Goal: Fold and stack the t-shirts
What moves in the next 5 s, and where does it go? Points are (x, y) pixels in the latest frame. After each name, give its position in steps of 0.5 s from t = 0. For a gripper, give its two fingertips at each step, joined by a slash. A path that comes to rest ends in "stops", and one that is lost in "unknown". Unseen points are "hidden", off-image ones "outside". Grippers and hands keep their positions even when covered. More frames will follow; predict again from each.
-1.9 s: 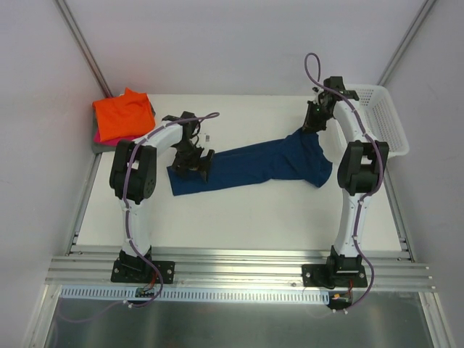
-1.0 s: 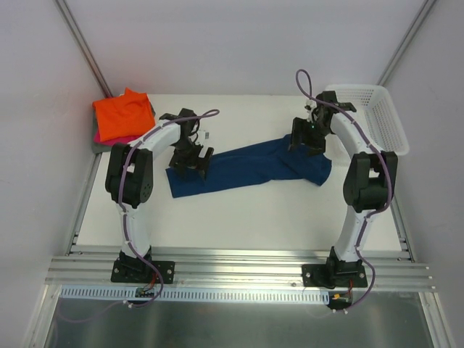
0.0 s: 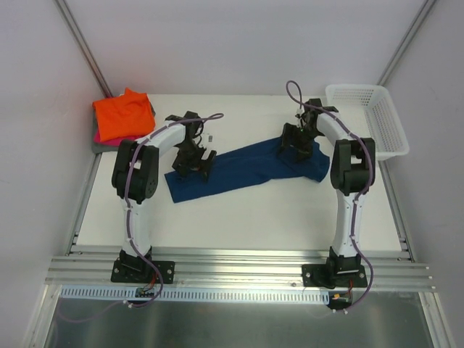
navy blue t-shirt: (251, 167) (241, 163) (241, 164) (245, 163) (250, 160) (254, 159) stops
robot's left gripper: (187, 177)/(207, 182) (197, 203)/(217, 210) (220, 214)/(238, 225) (216, 215)/(234, 226) (226, 216)/(244, 226) (236, 221)/(254, 233) (212, 175)/(230, 192) (194, 184)/(211, 190) (200, 202)/(216, 205) (206, 208)/(220, 207) (208, 208)/(221, 207)
robot's right gripper: (277, 155)/(293, 162) (263, 135)/(277, 143) (253, 127)/(266, 136) (255, 123)/(269, 133) (261, 107)/(277, 114) (263, 105)/(279, 111) (279, 107)/(299, 114) (265, 190)/(285, 193) (257, 212)/(275, 213) (244, 213)/(261, 214) (246, 222)/(264, 225)

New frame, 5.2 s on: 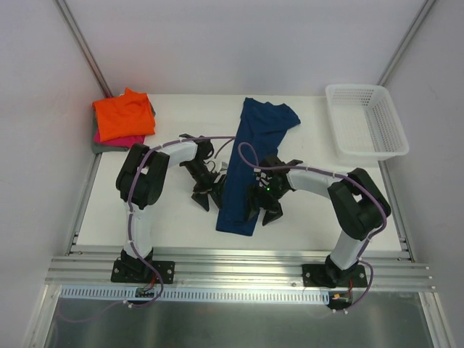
navy blue t-shirt: (254, 159) (254, 159) (254, 158) (254, 158) (254, 158) (254, 157) (256, 157) (257, 157) (258, 152) (259, 149) (259, 149)
robot's left gripper: (210, 210)/(222, 209) (217, 217)/(220, 216) (217, 219)/(224, 217) (212, 223)/(223, 221) (220, 219)/(223, 219) (221, 220)/(221, 220) (226, 228)/(226, 228) (233, 205)/(234, 205) (228, 181)/(229, 181) (230, 169)/(230, 169) (223, 159)/(231, 164)
robot's right gripper: (246, 221)/(262, 224) (243, 218)/(254, 220) (245, 219)/(251, 220) (245, 219)/(252, 221) (247, 220)/(251, 221) (253, 216)/(253, 216) (264, 213)/(264, 213) (268, 196)/(268, 196) (271, 179)/(271, 179) (273, 163)/(273, 163) (275, 164)/(276, 165)

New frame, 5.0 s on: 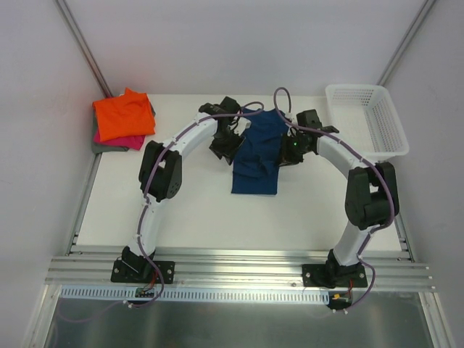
navy blue t-shirt: (260, 149) (260, 149) (260, 149) (260, 146) (259, 145) (259, 145) (259, 145) (259, 145) (259, 148) (258, 151) (257, 159)
robot's left gripper: (222, 158)/(231, 163) (207, 152)/(223, 161) (189, 142)/(206, 150) (185, 143)/(203, 150) (185, 144)/(203, 152) (190, 159)/(209, 165) (207, 169)/(220, 171) (225, 179)/(236, 182) (233, 186)/(239, 187) (234, 193)/(236, 193) (228, 195)/(230, 195)
robot's right gripper: (275, 165)/(277, 165) (257, 168)/(276, 169) (242, 179)/(261, 180) (242, 168)/(261, 168) (245, 153)/(265, 152) (259, 175)/(281, 174) (264, 184)/(284, 185) (263, 183)/(277, 185) (263, 183)/(274, 185) (268, 192)/(269, 193) (272, 193)/(273, 193)

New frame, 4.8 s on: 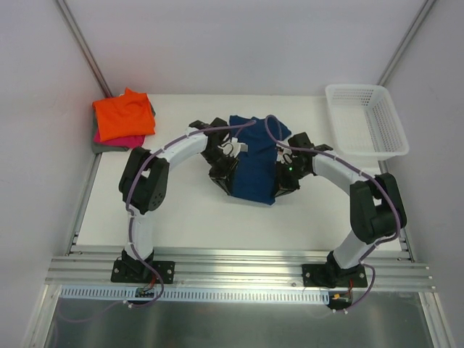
navy blue t-shirt: (257, 157) (258, 161) (259, 164) (259, 165) (259, 165) (260, 165) (259, 164) (256, 153) (254, 145) (254, 138) (254, 131)
robot's left gripper: (231, 193)/(232, 193) (234, 182)/(235, 183) (226, 191)/(236, 195) (229, 203)/(236, 204) (236, 206)/(243, 209) (242, 209)/(246, 211) (243, 208)/(244, 208) (236, 163)/(236, 163) (239, 134)/(240, 134) (233, 122)/(234, 122) (224, 108)/(236, 113)
robot's right gripper: (271, 196)/(272, 196) (271, 180)/(272, 180) (277, 207)/(291, 209) (276, 205)/(289, 207) (279, 207)/(292, 210) (279, 208)/(287, 210) (278, 203)/(278, 203) (275, 177)/(275, 177) (271, 141)/(271, 141) (268, 127)/(268, 127) (257, 110)/(272, 112)

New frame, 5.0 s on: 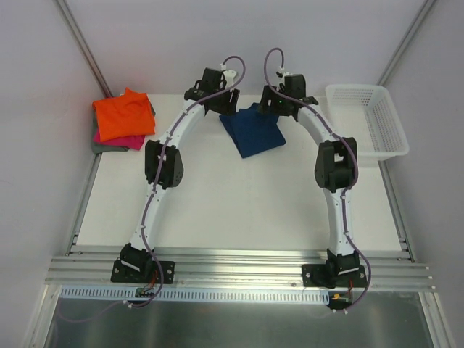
navy blue t-shirt: (254, 130) (254, 131) (254, 134) (254, 150) (257, 163) (258, 169) (260, 175) (260, 175) (260, 175) (267, 178) (236, 151)
robot's left gripper: (224, 108)/(236, 113) (206, 101)/(226, 107) (188, 78)/(214, 84) (181, 79)/(208, 85) (179, 86)/(207, 91) (199, 92)/(227, 100) (200, 135)/(225, 136) (216, 177)/(236, 166) (224, 180)/(241, 167) (251, 177)/(253, 176) (236, 154)/(237, 154)
robot's right gripper: (257, 110)/(272, 112) (252, 124)/(271, 127) (243, 126)/(260, 131) (243, 148)/(259, 156) (248, 167)/(267, 172) (268, 127)/(290, 127) (280, 152)/(301, 154) (288, 152)/(310, 155) stops

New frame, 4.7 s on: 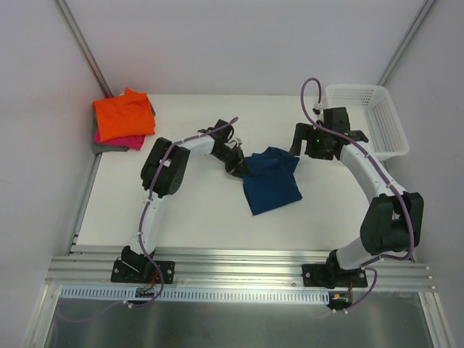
navy blue t-shirt: (270, 180) (219, 136) (175, 114) (150, 108) (140, 109) (139, 114) (150, 125) (155, 132) stops
robot's left gripper: (252, 178)/(253, 177) (218, 127)/(220, 127) (175, 112)/(177, 111) (128, 87)/(130, 87) (134, 101)/(136, 100) (116, 106)/(131, 101) (143, 105)/(167, 100) (180, 116)/(203, 115) (180, 136)/(203, 135) (183, 154)/(202, 152) (188, 143)/(206, 141)
robot's right gripper: (290, 153)/(312, 156) (289, 150)/(311, 153) (289, 148)/(310, 153) (288, 152)/(310, 157) (288, 154)/(309, 159) (285, 154)/(306, 159) (286, 160)/(307, 164) (297, 159)/(319, 165) (299, 159)/(320, 167) stops

